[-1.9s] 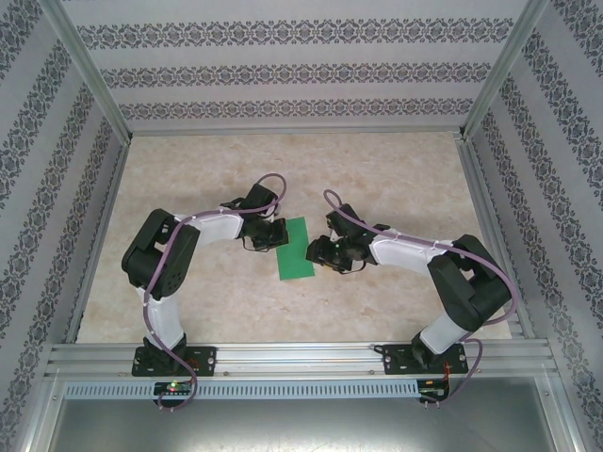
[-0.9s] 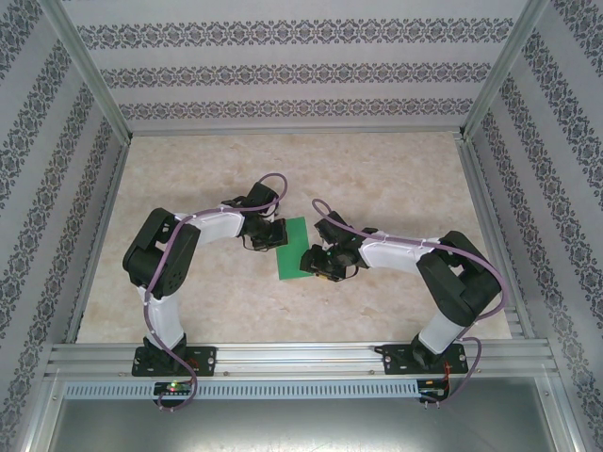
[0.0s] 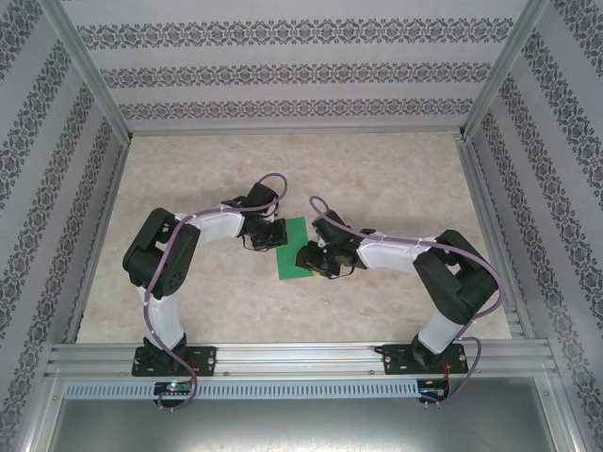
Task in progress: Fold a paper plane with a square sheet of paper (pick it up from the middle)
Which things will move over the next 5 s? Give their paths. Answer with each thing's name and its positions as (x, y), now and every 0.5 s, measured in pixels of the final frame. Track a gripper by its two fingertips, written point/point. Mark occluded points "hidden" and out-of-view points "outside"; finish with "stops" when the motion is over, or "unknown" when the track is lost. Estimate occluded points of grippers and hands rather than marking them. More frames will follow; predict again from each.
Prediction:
robot's right gripper: (299, 265)/(309, 269) (304, 256)/(315, 260) (303, 257)/(314, 261) (296, 259)/(306, 263) (306, 263)/(318, 268) (305, 270)/(316, 275) (299, 267)/(308, 271) (306, 269)/(310, 271) (309, 270)/(309, 270) (304, 271)/(304, 272) (287, 256)/(288, 256)

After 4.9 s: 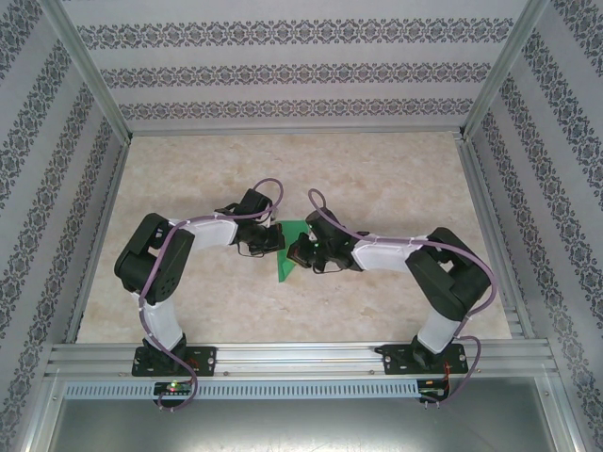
robot's left gripper: (283, 247)/(283, 247) (280, 232)/(281, 232) (279, 239)/(280, 239) (280, 239)/(281, 239) (280, 239)/(281, 239) (281, 239)/(281, 239) (281, 239)/(281, 239) (278, 239)/(279, 238) (261, 233)/(266, 230) (270, 243)/(271, 242) (281, 248)/(281, 248)

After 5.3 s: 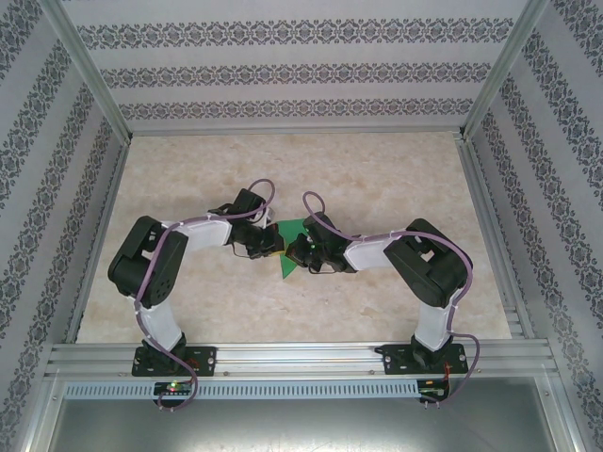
robot's right gripper: (288, 255)/(288, 256) (288, 255)/(288, 256) (295, 246)/(296, 246) (292, 258)/(292, 258) (299, 261)/(300, 261) (295, 252)/(295, 252) (316, 247)/(316, 247) (301, 247)/(301, 247) (317, 242)/(317, 242) (295, 250)/(295, 250) (296, 250)/(297, 250)

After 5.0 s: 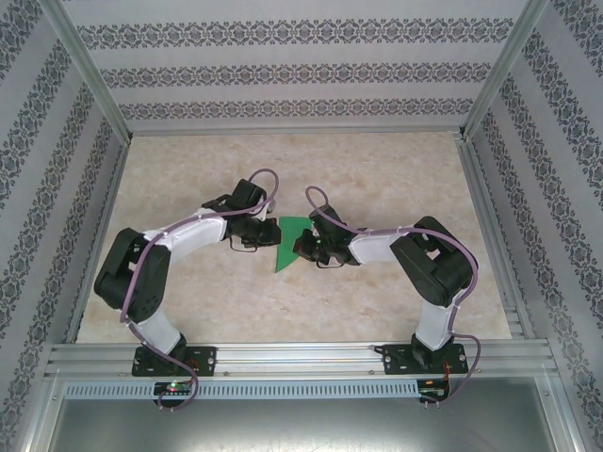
robot's left gripper: (277, 242)/(279, 241) (288, 261)/(289, 261) (287, 265)/(288, 265) (285, 265)/(286, 265) (282, 265)/(282, 265) (278, 267)/(279, 266) (270, 271)/(270, 271) (275, 263)/(276, 263) (275, 270)/(276, 270) stops
robot's right gripper: (296, 250)/(297, 250) (296, 250)/(297, 250) (296, 250)/(296, 250) (296, 250)/(296, 250) (296, 250)/(296, 250) (296, 250)/(296, 250) (296, 250)/(296, 250) (295, 250)/(296, 250) (293, 249)/(294, 249) (283, 251)/(284, 251) (283, 257)/(283, 257)

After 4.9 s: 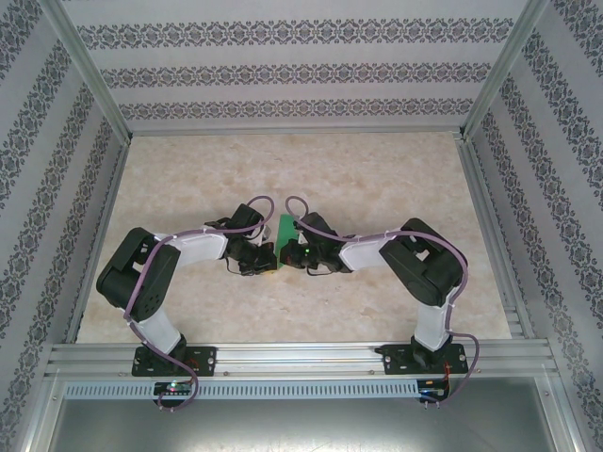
green paper sheet: (291, 239) (292, 239) (292, 239) (292, 239) (293, 239) (293, 239) (293, 239) (296, 237) (312, 226) (316, 219) (316, 230)
robot's left gripper: (275, 270)/(275, 270) (275, 270)/(276, 269) (275, 254)/(282, 253) (281, 245)/(283, 244) (278, 246)/(278, 246) (278, 246)/(278, 246) (278, 246)/(278, 246) (276, 246)/(281, 245) (264, 222)/(290, 221) (261, 226)/(288, 230) (267, 226)/(293, 234)
robot's right gripper: (281, 258)/(281, 258) (306, 242)/(306, 242) (320, 225)/(326, 229) (306, 242)/(314, 248) (303, 242)/(311, 248) (303, 242)/(310, 248) (299, 239)/(304, 244) (298, 245)/(299, 246) (315, 234)/(315, 234) (312, 222)/(312, 222) (312, 223)/(313, 223)

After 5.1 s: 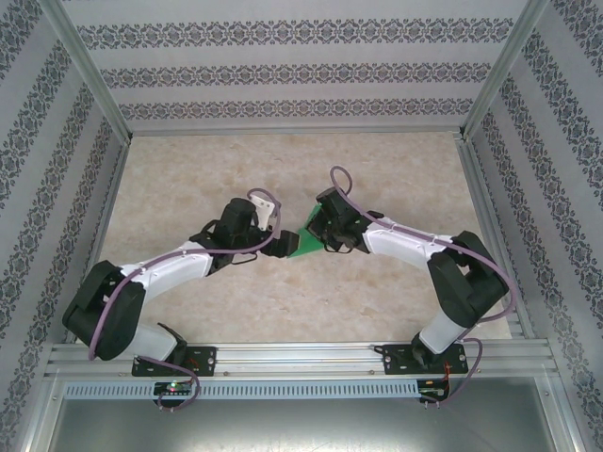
robot's left gripper: (273, 229)/(298, 239) (286, 242)/(303, 256) (296, 245)/(307, 258) (301, 243)/(307, 250) (303, 246)/(306, 249) stops
robot's right gripper: (313, 229)/(314, 230) (316, 238)/(316, 238) (316, 239)/(316, 240) (314, 239)/(316, 243) (317, 225)/(328, 243) (319, 220)/(331, 231) (310, 229)/(319, 237) stops

